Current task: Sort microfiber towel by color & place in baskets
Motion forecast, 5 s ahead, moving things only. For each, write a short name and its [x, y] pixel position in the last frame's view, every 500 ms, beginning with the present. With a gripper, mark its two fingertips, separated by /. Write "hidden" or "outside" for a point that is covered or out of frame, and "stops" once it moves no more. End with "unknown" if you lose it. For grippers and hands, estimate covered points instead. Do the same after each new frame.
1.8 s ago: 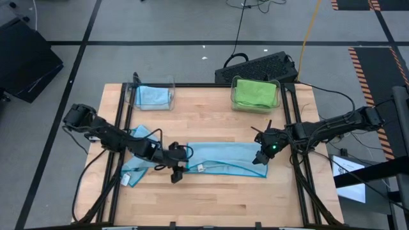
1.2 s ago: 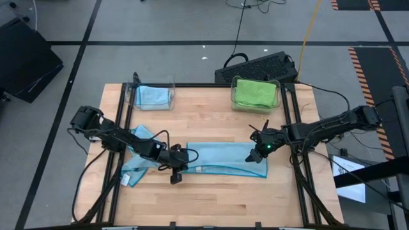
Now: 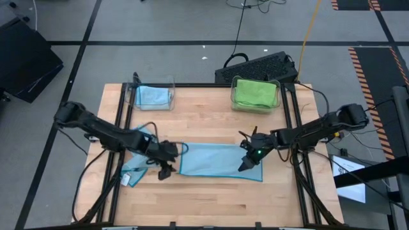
robot's left gripper: [175, 162]/[176, 171] [201, 162]/[201, 164] [196, 165]/[196, 165] [200, 150]/[200, 150] [194, 131]/[196, 135] [193, 130]/[194, 137] [191, 134]/[193, 141] [189, 135]/[190, 141] [188, 143]/[189, 149] [188, 143]/[188, 143] [194, 139]/[195, 139]
robot's right gripper: [238, 171]/[240, 169] [234, 164]/[235, 164] [242, 164]/[242, 164] [239, 160]/[239, 160] [241, 161]/[241, 161] [246, 161]/[246, 161] [244, 157]/[244, 157] [243, 156]/[243, 156] [243, 156]/[243, 156] [236, 146]/[236, 146] [204, 133]/[205, 130]

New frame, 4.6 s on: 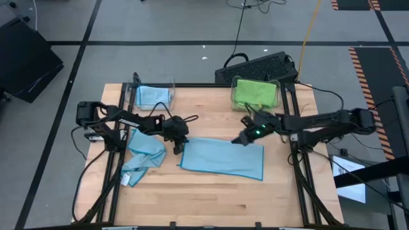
light blue microfiber towel: [222, 158] [226, 157] [227, 158] [227, 158] [227, 158] [227, 158] [227, 158] [227, 154] [227, 147] [225, 145] [219, 150]
robot's left gripper: [188, 141]/[188, 142] [195, 138]/[195, 138] [200, 136]/[200, 136] [200, 136]/[200, 136] [200, 132]/[200, 135] [187, 132]/[191, 142] [184, 148]/[186, 156] [187, 152]/[189, 158] [191, 151]/[191, 152] [199, 131]/[199, 132] [191, 134]/[191, 134]
robot's right gripper: [232, 142]/[232, 142] [202, 133]/[203, 128] [202, 136]/[201, 130] [199, 137]/[199, 136] [199, 137]/[199, 137] [200, 137]/[200, 137] [200, 135]/[200, 135] [200, 135]/[200, 135] [202, 128]/[202, 128] [214, 120]/[214, 120] [220, 135]/[220, 135]

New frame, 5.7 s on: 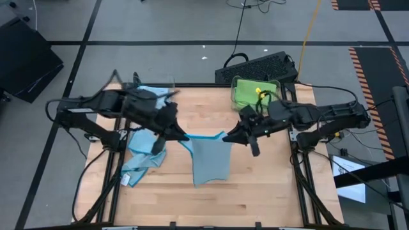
light blue microfiber towel: [210, 157] [209, 152] [215, 162] [212, 158] [212, 153] [213, 148] [213, 143] [213, 148] [212, 152] [212, 155] [212, 158]
robot's left gripper: [189, 139]/[189, 139] [193, 142]/[193, 142] [194, 149]/[194, 149] [202, 132]/[202, 133] [206, 121]/[206, 122] [208, 112]/[208, 113] [204, 106]/[204, 106] [202, 119]/[202, 119] [199, 136]/[199, 136] [196, 148]/[196, 148] [195, 156]/[195, 156]
robot's right gripper: [224, 141]/[224, 141] [228, 151]/[228, 151] [235, 150]/[235, 150] [229, 142]/[229, 142] [229, 129]/[229, 129] [231, 123]/[231, 123] [230, 116]/[230, 116] [229, 124]/[229, 124] [227, 140]/[227, 140] [227, 150]/[227, 150] [226, 159]/[226, 159]

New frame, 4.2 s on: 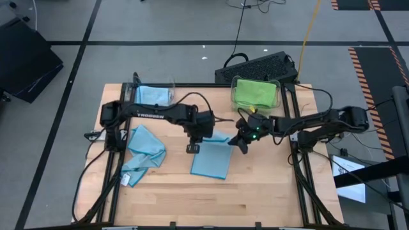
robot's left gripper: [200, 141]/[200, 142] [197, 151]/[197, 152] [194, 156]/[194, 157] [194, 151]/[193, 152] [192, 156]/[192, 156] [187, 156]/[187, 156] [193, 157]/[193, 158] [198, 148]/[198, 148] [203, 143]/[203, 144] [202, 144]/[203, 144] [202, 137]/[202, 138]
robot's right gripper: [228, 144]/[228, 144] [226, 155]/[226, 155] [224, 161]/[224, 161] [224, 162]/[224, 162] [225, 164]/[225, 164] [225, 171]/[225, 170] [222, 171]/[222, 170] [217, 163]/[218, 155] [218, 170]/[218, 162] [201, 170]/[201, 161] [204, 168]/[206, 159]

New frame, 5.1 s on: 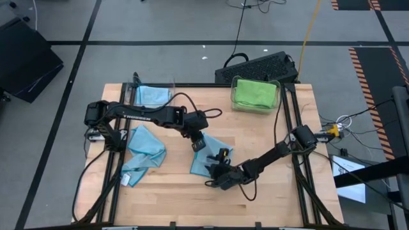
light blue microfiber towel: [210, 157] [210, 155] [210, 155] [212, 160] [215, 163] [218, 162] [219, 162] [219, 166] [221, 164] [223, 162] [221, 158]
robot's left gripper: [202, 137]/[202, 137] [202, 136]/[203, 136] [201, 136]/[201, 136] [196, 146]/[197, 147] [203, 148]/[203, 148] [217, 127]/[217, 127] [215, 132]/[215, 132] [206, 148]/[206, 148] [206, 148]/[206, 149] [221, 130]/[221, 130] [220, 118]/[220, 118]
robot's right gripper: [205, 165]/[207, 157] [203, 157]/[205, 151] [204, 154]/[204, 154] [218, 162]/[218, 161] [229, 166]/[229, 166] [229, 160]/[229, 160] [234, 160]/[234, 160] [231, 172]/[231, 172] [228, 175]/[228, 175] [236, 164]/[236, 164] [237, 151]/[237, 151]

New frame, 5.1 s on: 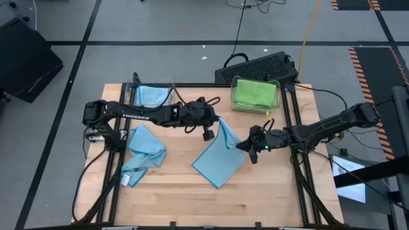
light blue microfiber towel: [221, 157] [220, 159] [219, 163] [219, 164] stops
robot's left gripper: [220, 115]/[220, 116] [215, 123]/[215, 124] [208, 142]/[208, 143] [204, 147]/[204, 147] [203, 153]/[203, 155] [201, 156]/[201, 162] [199, 161]/[202, 166] [209, 162]/[211, 168] [215, 132]/[214, 141] [222, 132]/[219, 143] [226, 138]/[223, 147]
robot's right gripper: [237, 149]/[237, 149] [235, 149]/[235, 149] [232, 162]/[232, 162] [228, 168]/[228, 168] [229, 174]/[229, 174] [231, 183]/[231, 178] [241, 179]/[242, 174] [248, 163]/[252, 160] [244, 160]/[253, 159] [239, 156]/[249, 159] [246, 166]/[255, 165]

